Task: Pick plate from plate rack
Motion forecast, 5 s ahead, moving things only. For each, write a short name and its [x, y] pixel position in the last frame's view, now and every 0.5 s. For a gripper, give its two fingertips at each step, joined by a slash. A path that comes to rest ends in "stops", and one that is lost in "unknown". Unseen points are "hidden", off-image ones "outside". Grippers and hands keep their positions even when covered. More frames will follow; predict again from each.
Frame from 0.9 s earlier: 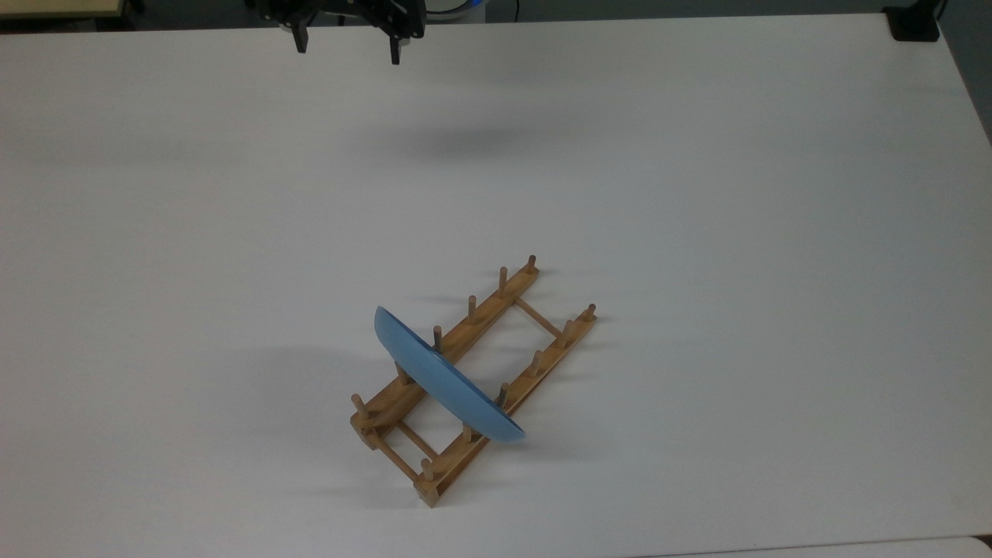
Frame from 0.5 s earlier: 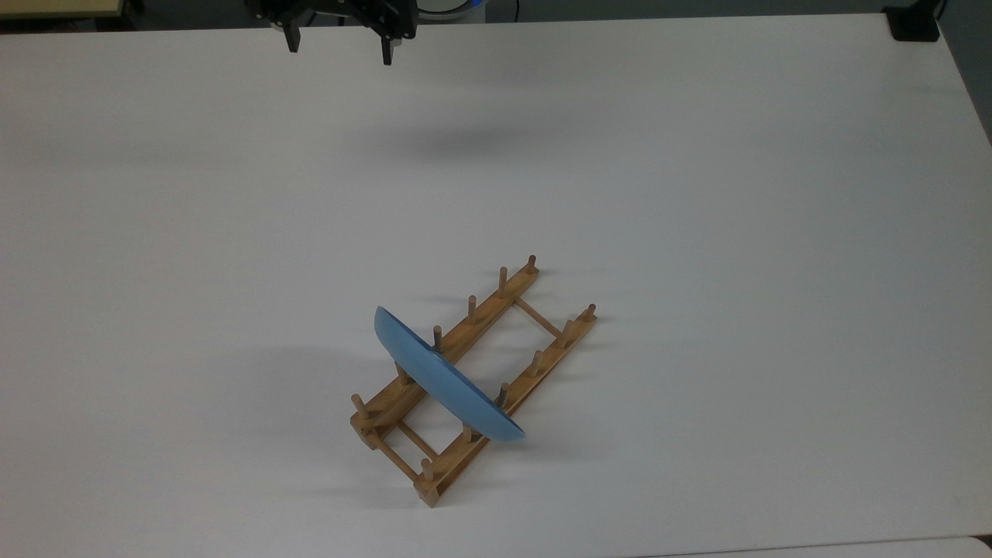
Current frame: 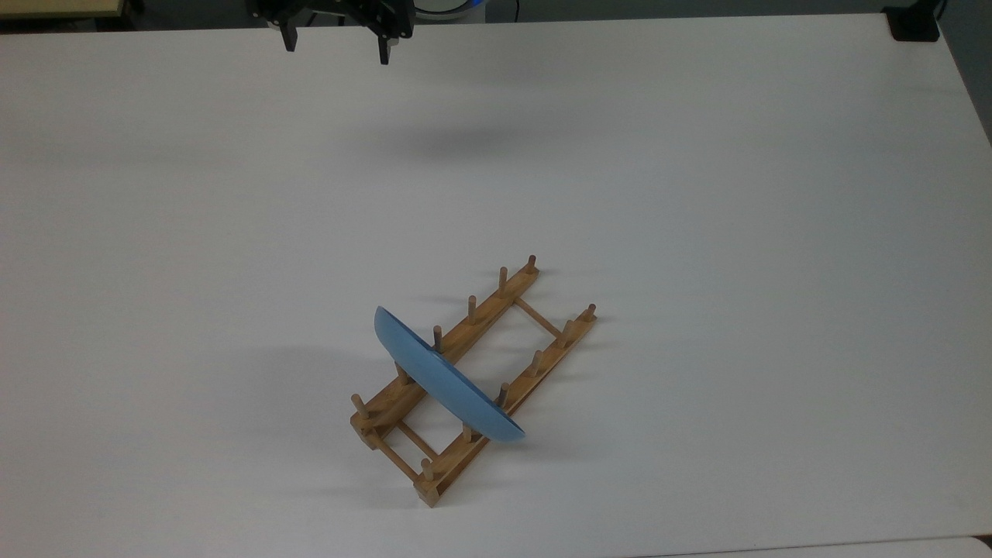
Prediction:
gripper: [297, 47]/[382, 59] [295, 52]/[381, 64] [293, 86]/[379, 98] [301, 161]/[388, 172] [304, 218]/[394, 233] [325, 280]/[393, 296] [341, 313]/[388, 324] [354, 318]/[392, 327] [367, 318]/[407, 327] [369, 319]/[401, 327] [370, 323]/[375, 324]

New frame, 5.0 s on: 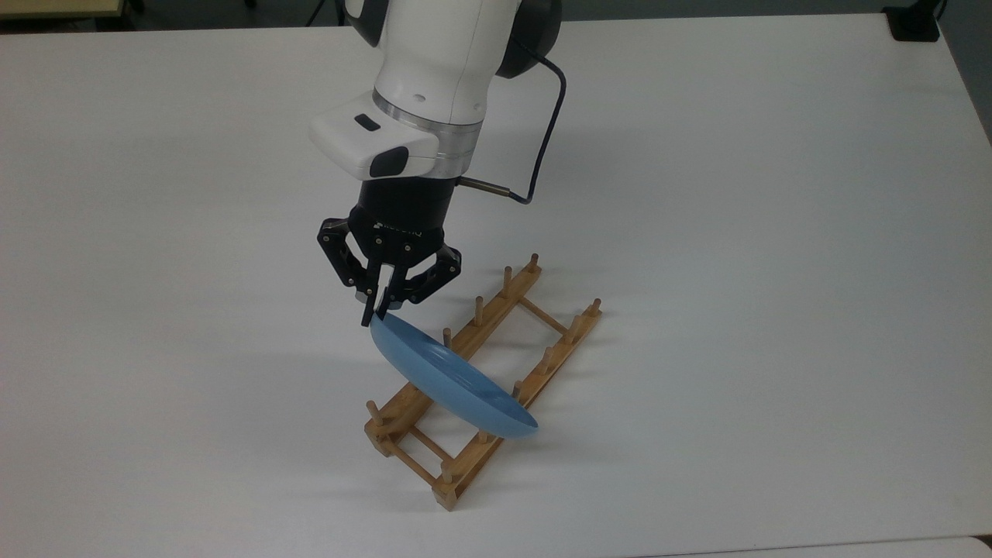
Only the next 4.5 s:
blue plate: [453, 375] [417, 351] [416, 317] [444, 263] [454, 173] [441, 145] [427, 150] stops
gripper: [369, 322]/[374, 324] [331, 297]/[337, 299] [320, 262]/[324, 264] [352, 234]/[356, 235] [371, 179]/[375, 178] [374, 174]/[377, 172] [368, 181]/[370, 179] [366, 183]/[380, 172] [332, 178]/[399, 152] [330, 95]/[413, 101]

